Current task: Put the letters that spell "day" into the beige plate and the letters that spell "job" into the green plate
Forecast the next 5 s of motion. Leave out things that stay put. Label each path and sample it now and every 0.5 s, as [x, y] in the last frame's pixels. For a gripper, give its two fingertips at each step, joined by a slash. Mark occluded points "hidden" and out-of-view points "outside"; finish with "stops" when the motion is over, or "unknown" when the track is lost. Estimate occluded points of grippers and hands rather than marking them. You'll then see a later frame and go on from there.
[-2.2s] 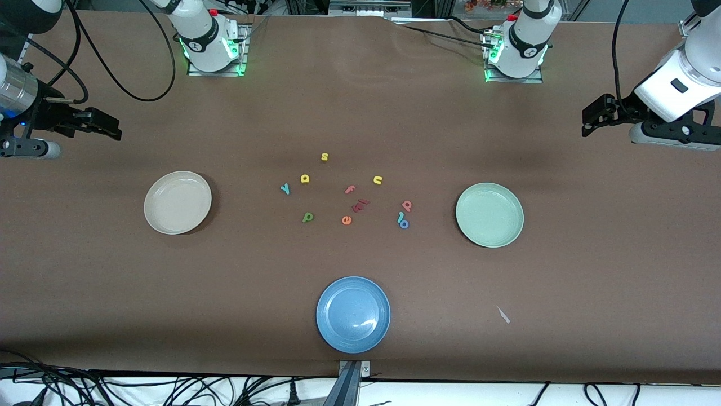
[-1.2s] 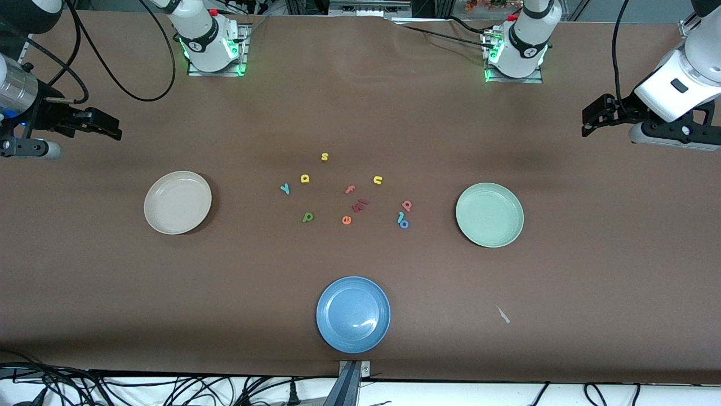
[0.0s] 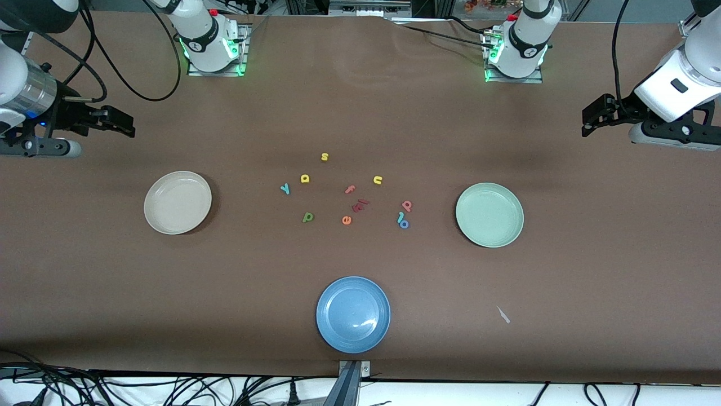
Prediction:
robot's left gripper: [584, 133]/[630, 139] [584, 133]/[630, 139] [584, 133]/[630, 139] [584, 133]/[630, 139] [584, 133]/[629, 139] [584, 133]/[629, 139] [583, 133]/[629, 139] [581, 133]/[626, 139] [529, 149]/[569, 159] [449, 183]/[479, 196] [422, 196]/[442, 206]
robot's right gripper: [90, 132]/[133, 133] [135, 133]/[177, 128] [199, 167]/[236, 162] [250, 191]/[281, 186] [264, 192]/[293, 187] [269, 191]/[295, 185] [272, 192]/[293, 187] [277, 192]/[289, 189] [278, 193]/[285, 192] [233, 206]/[241, 205] [183, 208]/[191, 208]

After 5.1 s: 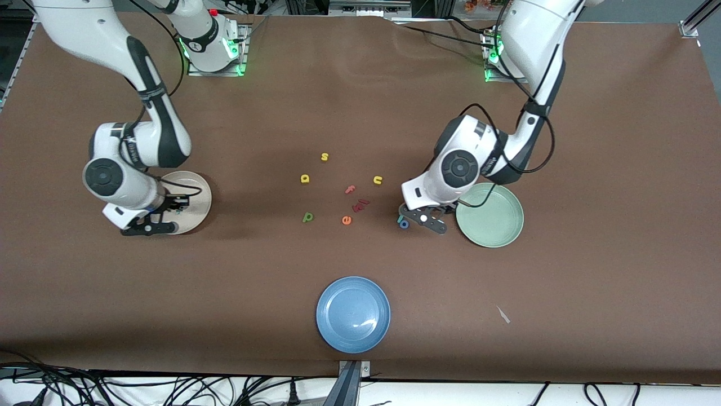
robot's left gripper: [416, 197]/[435, 207] [403, 198]/[421, 207] [398, 199]/[412, 205] [403, 201]/[410, 203] [452, 203]/[460, 206] [476, 206]/[490, 213] [429, 198]/[459, 205] [402, 204]/[423, 208] [398, 209]/[412, 212] [396, 211]/[408, 213] [400, 214]/[404, 215]
robot's right gripper: [171, 209]/[181, 208] [181, 209]/[210, 206] [231, 198]/[260, 198] [281, 189]/[310, 189] [293, 184]/[319, 183] [297, 183]/[314, 182] [298, 183]/[309, 182] [298, 183]/[309, 182] [299, 182]/[308, 182] [300, 181]/[308, 181] [260, 197]/[269, 197]

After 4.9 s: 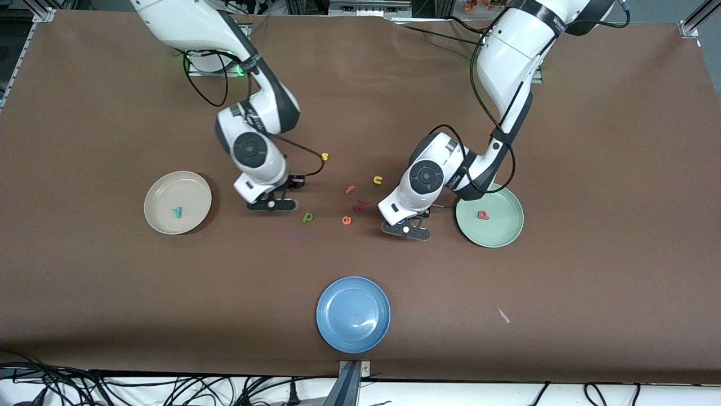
robot's left gripper: [399, 214]/[404, 215] [412, 211]/[416, 211] [464, 208]/[468, 209] [483, 208]/[488, 209] [463, 208]/[489, 214] [433, 210]/[465, 211] [423, 220]/[453, 216] [423, 222]/[453, 217] [418, 230]/[446, 222] [389, 219]/[417, 213] [397, 227]/[418, 223]
robot's right gripper: [281, 189]/[289, 189] [207, 204]/[216, 203] [159, 203]/[172, 200] [178, 212]/[209, 208] [244, 208]/[273, 213] [286, 213]/[314, 223] [291, 213]/[318, 224] [294, 215]/[317, 225] [302, 215]/[319, 222] [305, 218]/[314, 221] [300, 220]/[307, 223]

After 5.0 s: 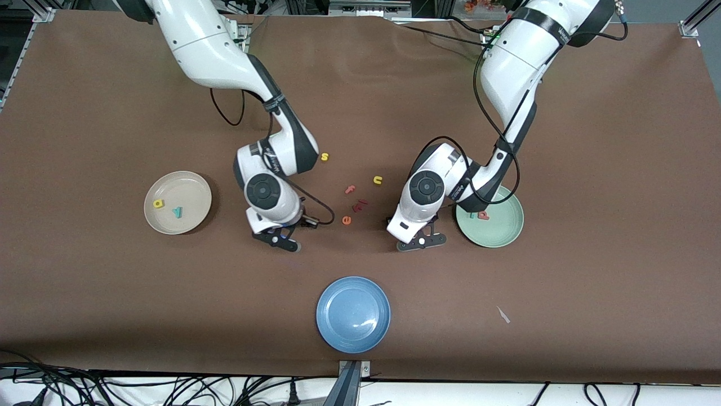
robot's left gripper: [398, 227]/[417, 223] [394, 224]/[409, 221] [399, 224]/[406, 223] [425, 229]/[433, 228] [466, 221]/[474, 220] [488, 208]/[498, 208] [485, 211]/[515, 211] [516, 191]/[557, 192] [588, 131]/[635, 134] [585, 134]/[631, 137] [598, 135]/[644, 138]
robot's right gripper: [298, 220]/[305, 223] [239, 218]/[248, 219] [188, 207]/[198, 206] [170, 201]/[184, 199] [163, 201]/[195, 196] [176, 191]/[210, 188] [162, 167]/[199, 161] [120, 132]/[163, 127] [88, 127]/[129, 125] stops

